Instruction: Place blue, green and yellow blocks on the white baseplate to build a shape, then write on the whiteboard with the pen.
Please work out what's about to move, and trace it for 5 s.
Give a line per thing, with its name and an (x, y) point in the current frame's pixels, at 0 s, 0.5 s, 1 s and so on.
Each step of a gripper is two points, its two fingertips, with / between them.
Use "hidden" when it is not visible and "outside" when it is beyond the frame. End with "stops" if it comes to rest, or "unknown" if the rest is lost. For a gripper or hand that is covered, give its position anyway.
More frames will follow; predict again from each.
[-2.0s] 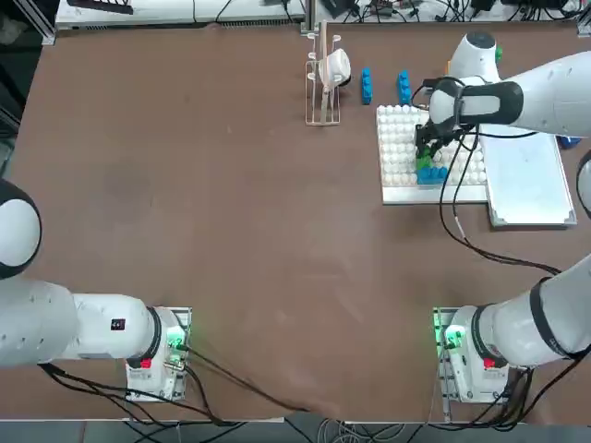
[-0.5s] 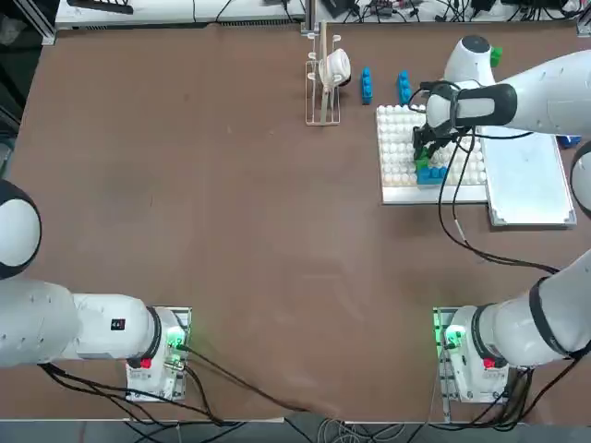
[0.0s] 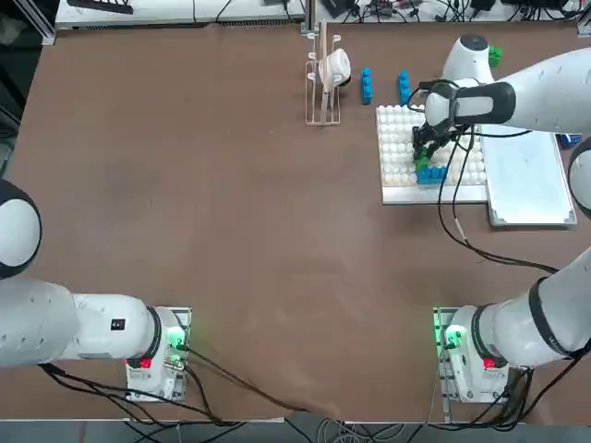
right gripper: (416, 157)/(428, 156) (416, 157)/(428, 156) (415, 157)/(428, 156) (413, 156)/(428, 155) (408, 154)/(427, 152) (407, 152)/(427, 150) (407, 142)/(428, 141) (409, 119)/(432, 118) (407, 99)/(430, 98) (401, 93)/(423, 93) (397, 92)/(418, 92)

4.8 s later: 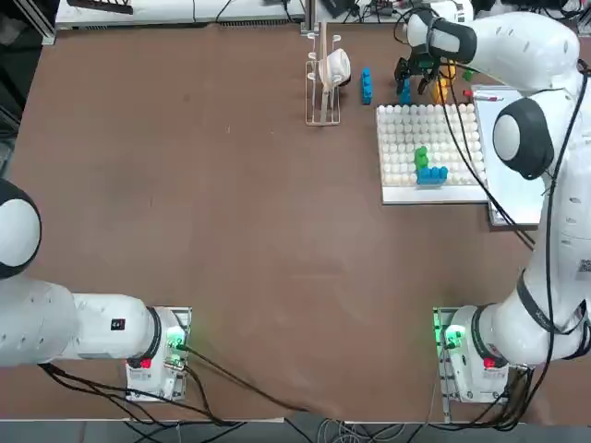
long blue block: (404, 88) (404, 88) (404, 88) (404, 84) (405, 75) (413, 61) (429, 68) (433, 91) (428, 117) (427, 131) (428, 138)
right gripper: (398, 92)/(420, 92) (396, 91)/(416, 92) (397, 90)/(411, 90) (398, 84)/(410, 83) (400, 75)/(411, 72) (410, 63)/(417, 57) (429, 72)/(432, 64) (435, 96)/(437, 87) (432, 123)/(434, 114) (433, 138)/(434, 129) (434, 144)/(434, 135)

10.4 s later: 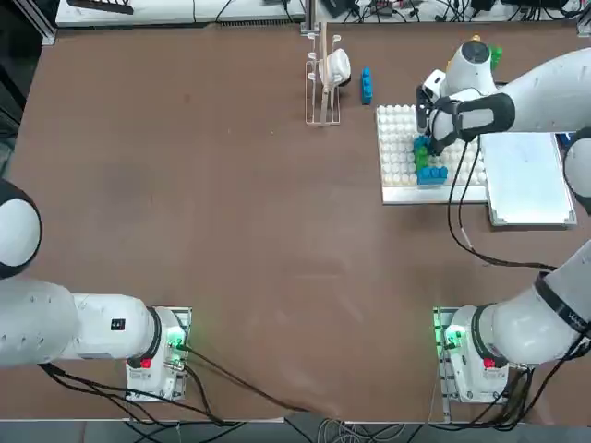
right gripper: (429, 153)/(430, 144) (429, 154)/(430, 143) (433, 148)/(433, 138) (436, 142)/(436, 133) (440, 136)/(439, 126) (444, 122)/(442, 112) (446, 102)/(444, 92) (451, 86)/(448, 78) (452, 80)/(459, 76) (440, 81)/(459, 80) (432, 87)/(453, 86)

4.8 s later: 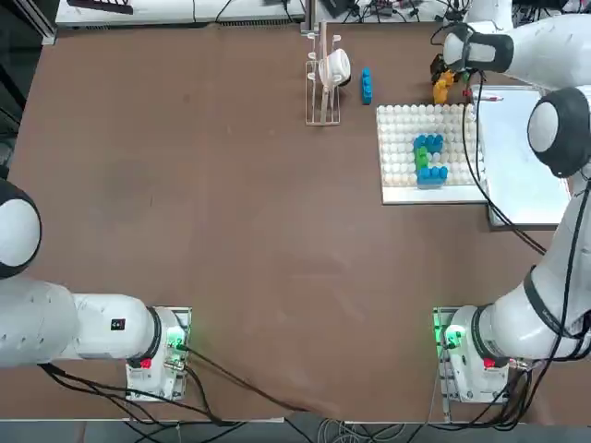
yellow block: (440, 91) (440, 91) (440, 91) (440, 92) (439, 91) (439, 90) (438, 102) (437, 114) (436, 126) stops
right gripper: (434, 83)/(455, 82) (430, 90)/(452, 90) (429, 94)/(449, 93) (431, 94)/(447, 93) (432, 92)/(447, 91) (432, 89)/(446, 88) (431, 101)/(445, 100) (430, 113)/(444, 112) (429, 126)/(443, 124) stops

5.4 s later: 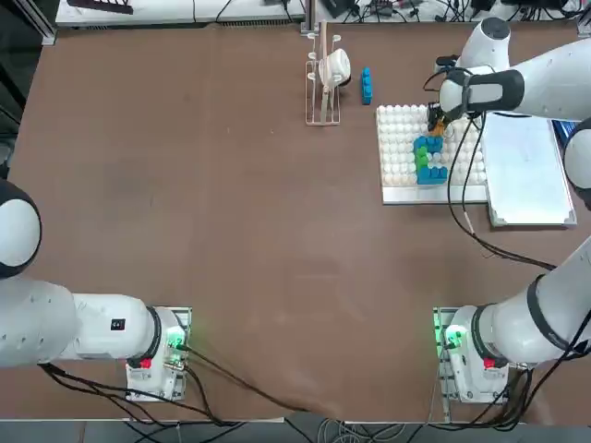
right gripper: (430, 128)/(444, 126) (430, 130)/(444, 128) (429, 131)/(443, 129) (428, 132)/(444, 130) (425, 132)/(445, 131) (426, 123)/(448, 121) (428, 104)/(451, 102) (420, 90)/(442, 89) (398, 80)/(420, 83) (376, 75)/(397, 82) (364, 78)/(384, 86)

